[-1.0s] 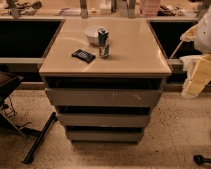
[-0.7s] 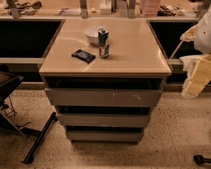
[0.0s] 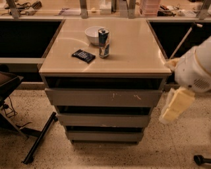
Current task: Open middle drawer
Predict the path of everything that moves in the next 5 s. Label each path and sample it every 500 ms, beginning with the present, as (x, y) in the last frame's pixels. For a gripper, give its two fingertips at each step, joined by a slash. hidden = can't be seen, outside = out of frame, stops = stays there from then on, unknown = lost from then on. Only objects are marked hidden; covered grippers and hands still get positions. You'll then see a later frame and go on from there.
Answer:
robot gripper: (163, 121)/(166, 65) (137, 146)/(143, 98) (118, 153)/(128, 113) (107, 150)/(119, 116) (104, 143)/(117, 111) (104, 140)/(120, 114) (104, 137)/(123, 118) (103, 138)/(124, 117) (102, 143)/(123, 116) (101, 144)/(123, 118) (95, 150)/(116, 122)

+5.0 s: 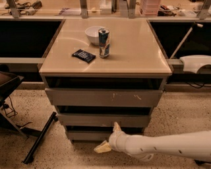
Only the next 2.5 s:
robot gripper: (95, 150)/(116, 122) (88, 150)/(108, 122) (88, 148)/(107, 120) (90, 144)/(109, 118) (93, 141)/(112, 115) (97, 134)/(119, 107)

